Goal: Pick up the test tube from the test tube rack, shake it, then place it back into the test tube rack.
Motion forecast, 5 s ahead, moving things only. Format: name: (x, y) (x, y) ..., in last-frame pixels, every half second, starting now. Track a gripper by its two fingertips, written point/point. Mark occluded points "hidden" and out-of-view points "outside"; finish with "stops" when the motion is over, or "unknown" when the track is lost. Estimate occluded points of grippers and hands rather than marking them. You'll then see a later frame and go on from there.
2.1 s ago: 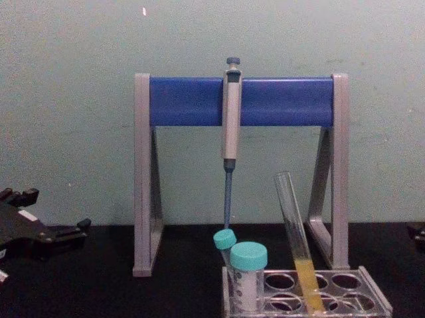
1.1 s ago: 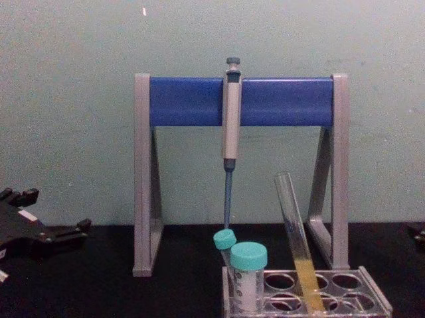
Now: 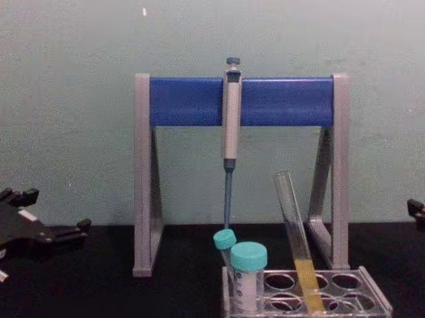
robot's right gripper: (413, 205)/outside (380, 168)/outside (323, 177)/(366, 144) (281, 205)/(320, 170) (268, 219)/(306, 187) (267, 225)/(304, 196) (267, 226)/(305, 196) (268, 226)/(304, 197) (275, 218)/(296, 202) (283, 213)/(292, 207) (283, 213)/(292, 207)

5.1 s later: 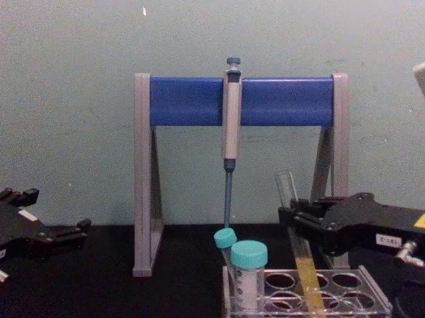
glass test tube with yellow liquid: (301, 247) (311, 216) (326, 182) (325, 169) (311, 175) (340, 185) (363, 175) (347, 162) (319, 158) (338, 179) (327, 169)
robot's right gripper: (284, 213)/(293, 206) (296, 184)/(305, 178) (321, 128)/(331, 124) (324, 129)/(334, 124) (296, 134)/(305, 129) (326, 141)/(333, 136) (355, 136)/(365, 129) (339, 115)/(351, 110) (312, 111)/(322, 108) (328, 130)/(335, 126) (354, 135)/(362, 129)

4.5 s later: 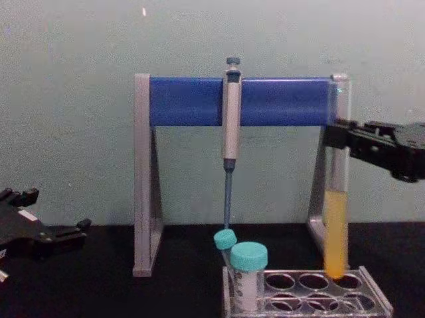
glass test tube with yellow liquid: (338, 179) (327, 169) (317, 158) (311, 162) (332, 175) (354, 165) (325, 153) (319, 176) (321, 183) (325, 185) (315, 200)
robot's right gripper: (328, 130)/(335, 126) (354, 135)/(362, 129) (328, 115)/(338, 110) (293, 114)/(301, 110) (327, 135)/(334, 130) (346, 124)/(355, 117) (319, 111)/(329, 107) (306, 129)/(313, 124) (326, 139)/(333, 133) (317, 143)/(324, 137) (305, 159)/(313, 153)

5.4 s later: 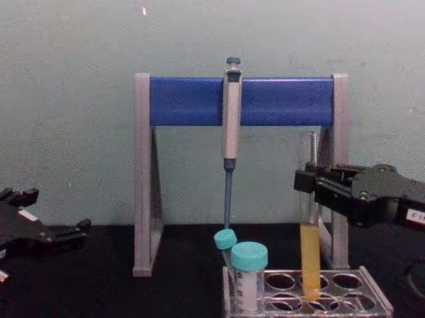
glass test tube with yellow liquid: (309, 216) (307, 229) (305, 238) (306, 244) (307, 247) (309, 248) (307, 248) (302, 248) stops
robot's right gripper: (299, 176)/(307, 170) (296, 189)/(303, 183) (294, 200)/(301, 194) (294, 208)/(301, 202) (296, 211)/(303, 205) (296, 212)/(303, 206) (296, 212)/(304, 206) (290, 216)/(305, 204) (283, 222)/(313, 199) (295, 169)/(330, 148) (362, 186)/(414, 170)

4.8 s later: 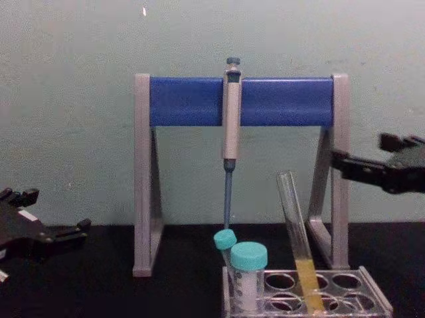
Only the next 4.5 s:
robot's right gripper: (341, 160)/(390, 143) (371, 233)/(422, 219) (370, 241)/(420, 227) stops

